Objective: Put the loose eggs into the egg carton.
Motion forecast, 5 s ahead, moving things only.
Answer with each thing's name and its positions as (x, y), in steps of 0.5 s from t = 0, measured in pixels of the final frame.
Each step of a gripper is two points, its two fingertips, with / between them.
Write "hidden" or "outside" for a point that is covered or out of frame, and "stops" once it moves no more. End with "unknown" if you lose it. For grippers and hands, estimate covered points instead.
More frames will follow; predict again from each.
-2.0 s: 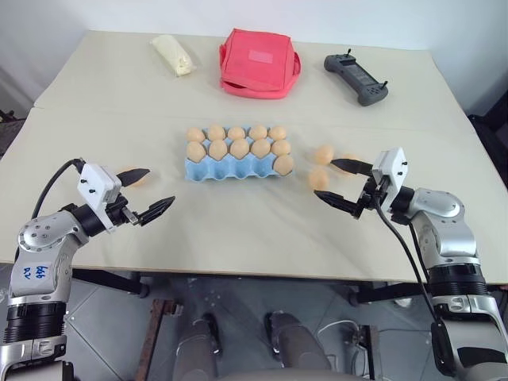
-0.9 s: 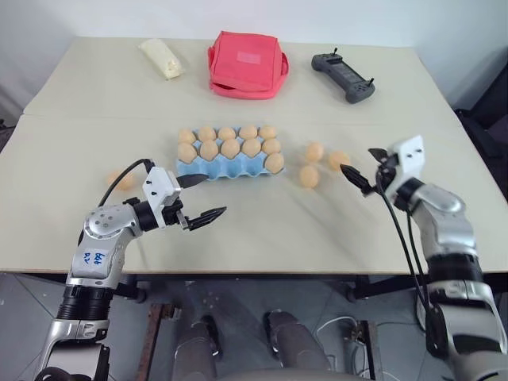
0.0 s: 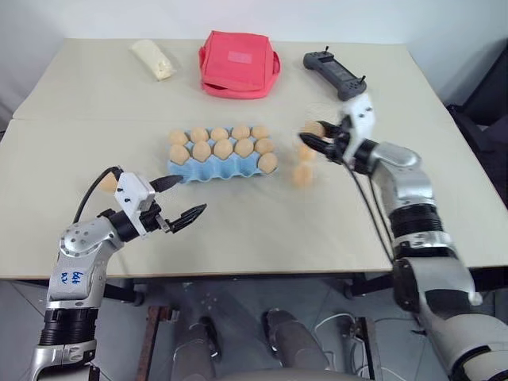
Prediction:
brown egg: (313, 131) (255, 154) (260, 166) (261, 166) (262, 166) (259, 166) (254, 166) hidden (259, 167) stops
brown egg: (302, 175) (310, 177) (315, 179) (316, 180) (317, 180) (304, 176) (275, 163) (238, 164) stops
brown egg: (307, 152) (316, 153) (321, 155) (322, 156) (323, 156) (321, 155) hidden (314, 152) stops
brown egg: (111, 183) (122, 176) (126, 175) (128, 175) (129, 175) (126, 175) (122, 177) (119, 178) (127, 175) stops
left gripper: (183, 177)/(207, 204) (177, 177)/(201, 203) (181, 179)/(205, 204) (190, 180)/(212, 207) (200, 181)/(219, 209) (196, 184)/(215, 213) (185, 187)/(205, 215) (175, 189)/(198, 215) (184, 184)/(206, 213) (204, 178)/(223, 207) (206, 176)/(224, 204)
right gripper: (316, 121)/(298, 134) (265, 141)/(248, 157) (290, 143)/(272, 169) (300, 153)/(283, 178) (310, 163)/(293, 186) (301, 165)/(286, 186) (274, 151)/(260, 170) (233, 145)/(218, 169) (262, 139)/(247, 170) (336, 163)/(314, 185) (343, 149)/(319, 166)

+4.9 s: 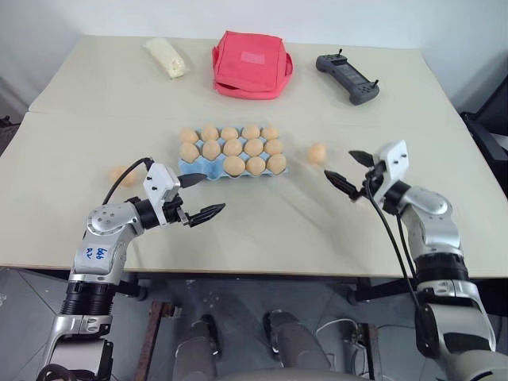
brown egg: (256, 166) (259, 166) (255, 165) (251, 166) hidden hidden (257, 167) (263, 167) (266, 167) (270, 167) (274, 167)
brown egg: (234, 165) (237, 166) (233, 165) (229, 166) hidden (237, 166) (235, 167) (240, 167) (244, 166) (248, 166) (252, 166)
brown egg: (317, 153) (321, 155) (310, 152) (239, 148) (198, 158) (214, 167) (212, 167) (218, 167) (222, 167) (225, 166) (229, 165)
brown egg: (123, 176) (126, 175) (123, 176) (117, 179) (117, 178) (125, 175) (122, 176) (129, 173) (135, 173) (141, 172) (140, 171)
left gripper: (207, 175)/(225, 204) (200, 176)/(221, 204) (197, 175)/(218, 202) (158, 197)/(183, 219) (149, 198)/(176, 219) (151, 197)/(178, 218) (83, 219)/(118, 229) (100, 199)/(134, 208) (116, 179)/(141, 186) (132, 160)/(148, 164) (177, 149)/(197, 161)
right gripper: (348, 152)/(324, 170) (324, 141)/(302, 152) (316, 143)/(296, 153) (245, 138)/(228, 156) (201, 148)/(186, 167) (220, 147)/(206, 182) (290, 183)/(287, 218) (296, 171)/(287, 206) (291, 171)/(281, 205) (286, 171)/(275, 205) (287, 171)/(276, 205)

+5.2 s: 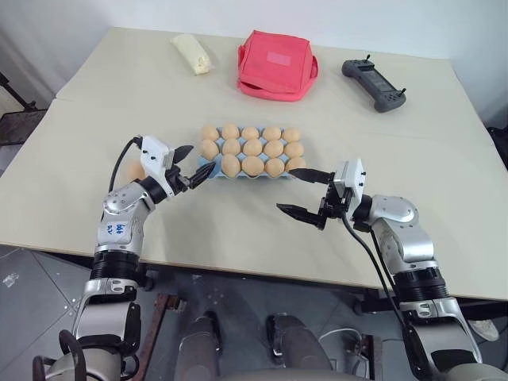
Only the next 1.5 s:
brown egg: (139, 171) (139, 171) (162, 166) (186, 158)
left gripper: (194, 146)/(216, 162) (133, 134)/(167, 148) (154, 140)/(179, 151) (188, 141)/(202, 150)

